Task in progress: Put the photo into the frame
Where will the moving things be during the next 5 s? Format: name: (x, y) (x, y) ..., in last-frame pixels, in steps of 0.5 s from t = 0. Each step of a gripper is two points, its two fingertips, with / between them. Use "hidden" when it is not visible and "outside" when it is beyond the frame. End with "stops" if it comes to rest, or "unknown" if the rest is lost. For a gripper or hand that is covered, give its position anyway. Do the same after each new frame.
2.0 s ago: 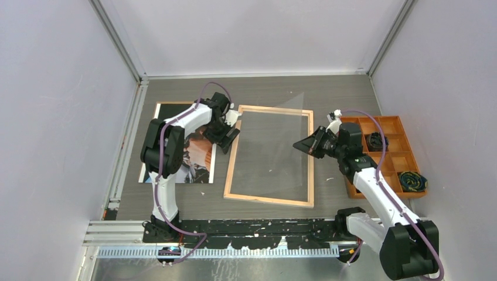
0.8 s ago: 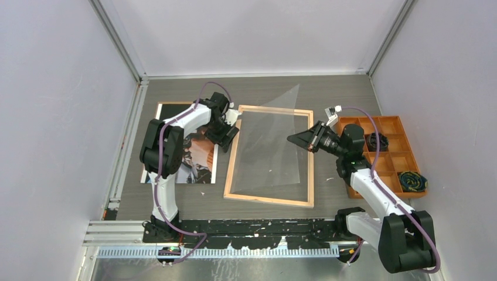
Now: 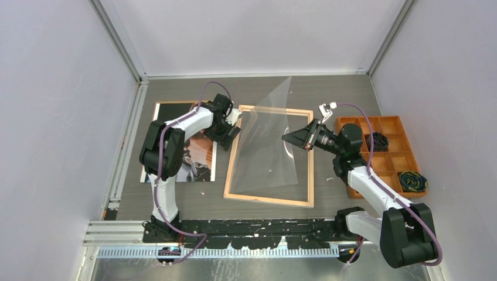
clear glazing sheet: (264, 142) (262, 141) (264, 143) (266, 146) (270, 151) (273, 154) (271, 153) (269, 148) (266, 142) stops
robot's right gripper: (283, 137)/(283, 137) (278, 134)/(278, 134) (278, 139)/(278, 139) (284, 141)/(284, 141) (287, 146)/(293, 149) (293, 156)/(303, 160) (295, 154)/(304, 158) (289, 136)/(290, 137) (285, 131)/(285, 132) (282, 123)/(282, 123) (287, 128)/(287, 128)

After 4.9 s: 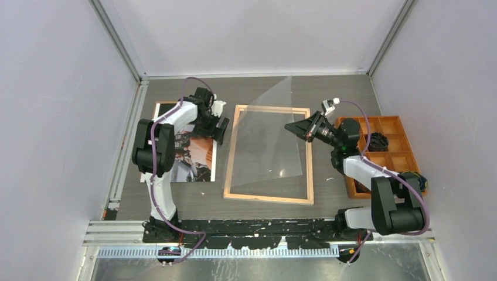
clear glazing sheet: (265, 140) (267, 146) (269, 151) (270, 153) (270, 151) (269, 149) (269, 148) (269, 148) (269, 148) (269, 150) (270, 152)
robot's right gripper: (286, 126)/(286, 126) (290, 139)/(290, 139) (295, 149)/(295, 149) (298, 151)/(299, 152) (298, 148)/(298, 148) (296, 145)/(296, 145) (295, 143)/(295, 143) (294, 143)/(294, 143) (294, 143)/(294, 143) (294, 144)/(294, 144) (293, 146)/(300, 150)

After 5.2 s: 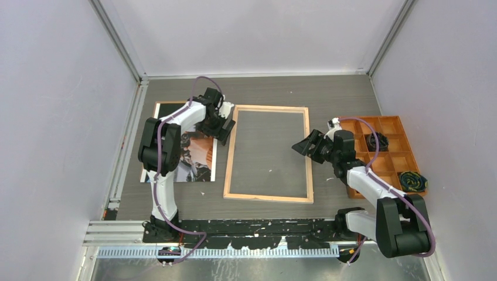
robot's left gripper: (210, 137)/(225, 144) (211, 137)/(225, 144) (211, 136)/(225, 144) (211, 136)/(225, 144) (211, 136)/(225, 144) (211, 137)/(226, 144) (214, 137)/(229, 145) (216, 137)/(230, 146) (209, 129)/(224, 137) (141, 122)/(161, 123) (143, 144)/(161, 146)
robot's right gripper: (293, 147)/(304, 152) (294, 150)/(308, 156) (290, 153)/(304, 158) (291, 142)/(300, 144) (303, 145)/(303, 145) (303, 147)/(303, 147) (303, 148)/(303, 148) (302, 145)/(304, 146) (275, 110)/(292, 118) (205, 113)/(223, 117) (213, 135)/(230, 138)

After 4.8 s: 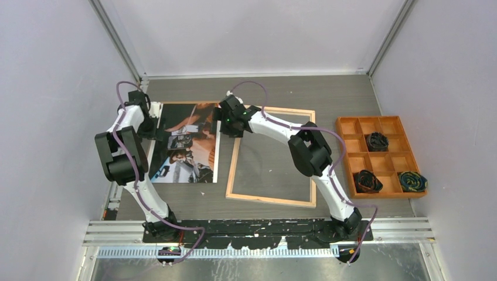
photo print with white back: (185, 142) (185, 142) (185, 141) (184, 141) (183, 141) (187, 138) (238, 132) (309, 124) (299, 152) (281, 159) (275, 158)
robot's left gripper: (142, 141)/(160, 143) (144, 145)/(162, 148) (147, 144)/(164, 148) (150, 143)/(167, 147) (150, 143)/(167, 147) (147, 142)/(167, 147) (138, 128)/(161, 133) (148, 135)/(169, 140) stops
robot's right gripper: (211, 133)/(229, 136) (209, 141)/(225, 144) (207, 142)/(219, 145) (203, 138)/(212, 141) (203, 141)/(211, 145) (210, 141)/(210, 141) (277, 104)/(277, 104) (318, 126)/(318, 126) (271, 154)/(271, 154) (248, 152)/(248, 152) (242, 154)/(243, 154)

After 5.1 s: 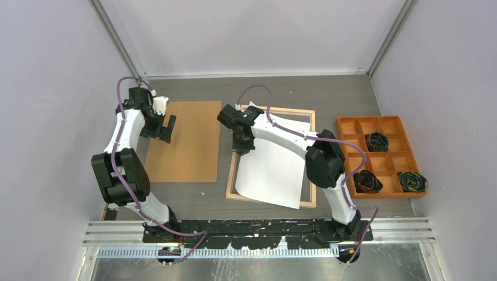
brown backing board: (185, 141) (185, 141) (185, 141) (185, 141) (185, 141) (185, 141) (185, 141) (185, 141) (186, 138) (197, 138) (204, 142)
robot's left gripper: (148, 137)/(170, 141) (148, 137)/(170, 141) (149, 138)/(170, 143) (149, 139)/(170, 144) (143, 138)/(165, 143) (119, 143)/(142, 144) (123, 148)/(145, 149) (128, 145)/(149, 149) (133, 143)/(153, 150) (153, 141)/(171, 151) (159, 140)/(176, 151)
robot's right gripper: (242, 154)/(242, 154) (248, 155)/(248, 155) (251, 154)/(251, 154) (243, 153)/(262, 151) (229, 142)/(251, 142) (202, 137)/(222, 139) (202, 140)/(221, 145) (201, 134)/(218, 143) (202, 123)/(216, 136) (217, 122)/(228, 136) (232, 135)/(241, 147)

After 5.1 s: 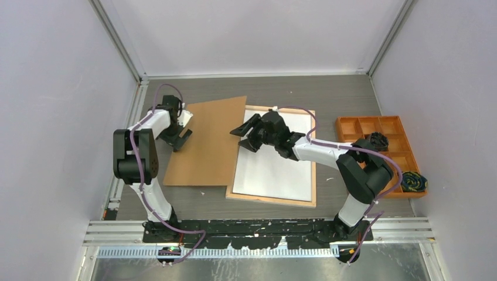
brown backing board: (206, 144) (200, 137) (208, 136) (209, 146) (220, 125) (227, 116) (227, 113) (221, 108) (213, 112) (202, 138) (202, 140)
robot's left gripper: (159, 140)/(176, 151) (163, 138)/(180, 149) (173, 144)/(190, 154) (177, 134)/(194, 145) (182, 130)/(193, 157) (192, 154)/(205, 178) (200, 145)/(202, 147) (192, 124)/(193, 124) (187, 122)/(187, 123) (186, 148)/(186, 149) (184, 152)/(185, 153)
robot's right gripper: (230, 133)/(237, 143) (208, 130)/(211, 138) (207, 132)/(211, 138) (232, 147)/(232, 147) (233, 119)/(233, 119) (229, 117)/(229, 117) (229, 115)/(232, 119) (241, 108)/(262, 104) (245, 132)/(257, 106) (235, 163)/(240, 133) (230, 163)/(232, 146)

